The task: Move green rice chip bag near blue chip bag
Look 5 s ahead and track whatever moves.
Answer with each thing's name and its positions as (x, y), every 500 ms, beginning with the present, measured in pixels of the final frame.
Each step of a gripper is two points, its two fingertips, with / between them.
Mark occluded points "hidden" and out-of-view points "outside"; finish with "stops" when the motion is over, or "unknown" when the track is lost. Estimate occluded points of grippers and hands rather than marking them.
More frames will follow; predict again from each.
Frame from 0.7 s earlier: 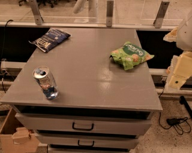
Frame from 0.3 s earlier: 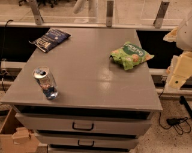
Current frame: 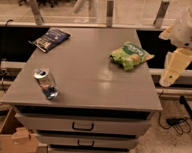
green rice chip bag: (131, 56) (131, 56) (131, 56) (131, 56) (130, 55) (128, 54) (127, 51) (127, 48) (122, 47) (111, 46) (99, 44)
robot gripper: (164, 84)/(160, 36) (153, 73)/(154, 33) (143, 68)/(149, 34) (134, 65)/(144, 38) (126, 65)/(138, 43) (121, 64)/(132, 48) (124, 58)/(129, 47) (127, 50)/(128, 45) (123, 49)/(124, 43) (112, 47)/(114, 41) (101, 45)/(102, 38)

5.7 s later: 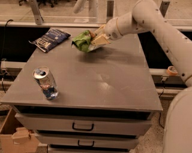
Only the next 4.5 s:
green rice chip bag: (90, 42) (85, 40) (79, 38) (75, 36) (76, 34) (76, 35) (76, 35) (76, 35) stops
robot gripper: (92, 43)/(93, 36) (86, 41)/(87, 33) (81, 38)/(82, 31) (77, 36)/(78, 29) (77, 36)/(78, 26) (81, 41)/(85, 16) (92, 38)/(102, 7) (107, 31)/(124, 1) (120, 26)/(140, 0) (131, 23)/(153, 0)

